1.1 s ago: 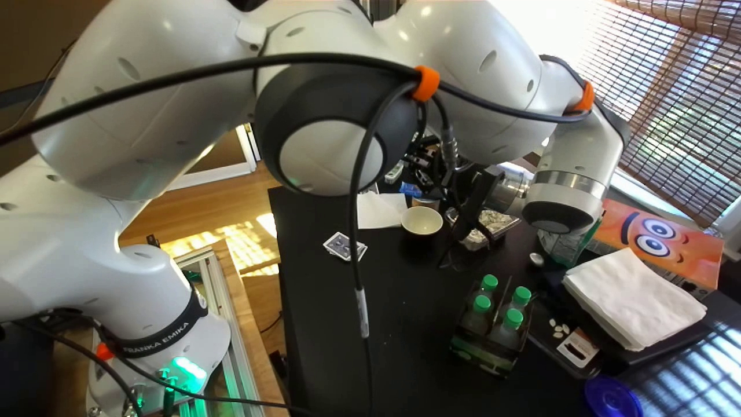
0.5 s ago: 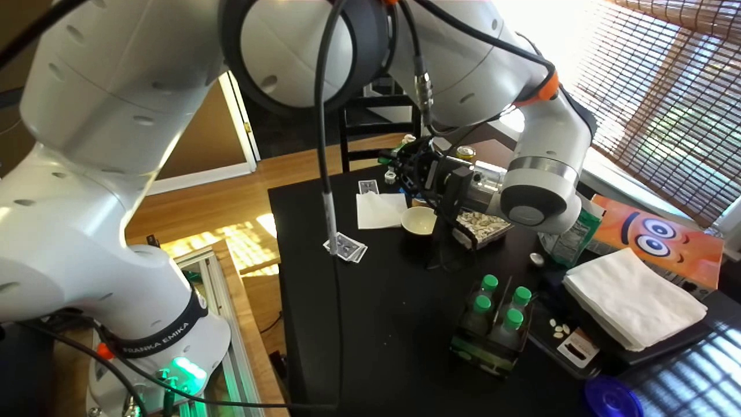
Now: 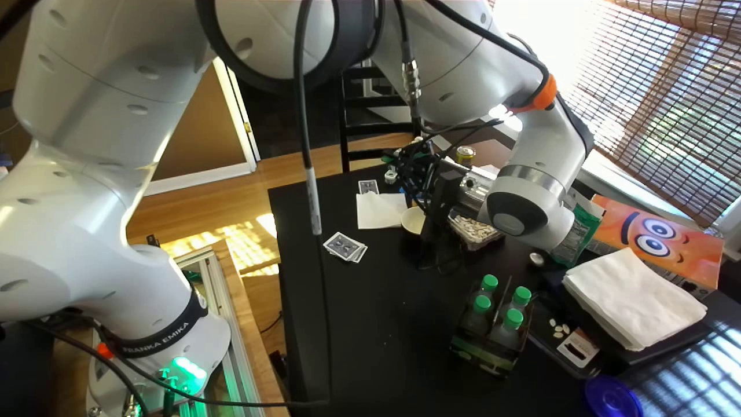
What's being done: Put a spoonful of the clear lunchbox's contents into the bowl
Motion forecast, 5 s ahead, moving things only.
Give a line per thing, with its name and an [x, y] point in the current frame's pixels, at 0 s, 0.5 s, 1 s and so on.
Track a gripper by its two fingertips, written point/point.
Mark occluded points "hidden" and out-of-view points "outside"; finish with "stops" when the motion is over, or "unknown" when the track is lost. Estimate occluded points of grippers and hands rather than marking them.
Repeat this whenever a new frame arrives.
gripper: [382, 160]/[383, 156] [384, 166]/[384, 162] [387, 172]/[387, 168] [386, 180]/[387, 176] [389, 187]/[390, 183] [391, 193]/[392, 189] [389, 198]/[391, 195] [386, 200]/[388, 196] [387, 200]/[389, 197] [393, 203]/[395, 200] [394, 202]/[396, 199]

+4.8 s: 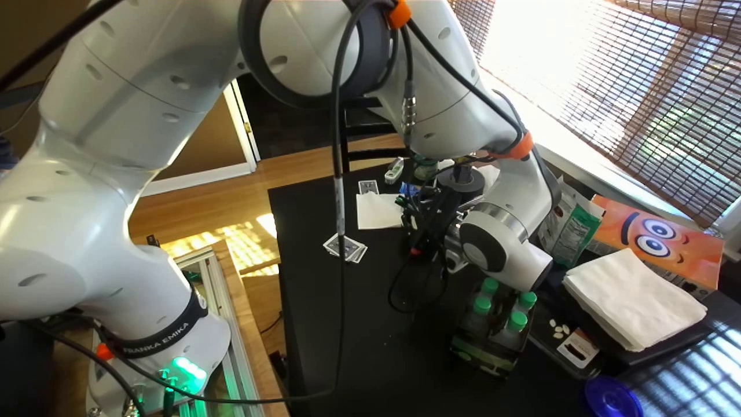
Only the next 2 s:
gripper: [396, 204]/[398, 201] [392, 202]/[394, 199] [394, 209]/[397, 206] [390, 214]/[401, 199] [380, 220]/[394, 188]

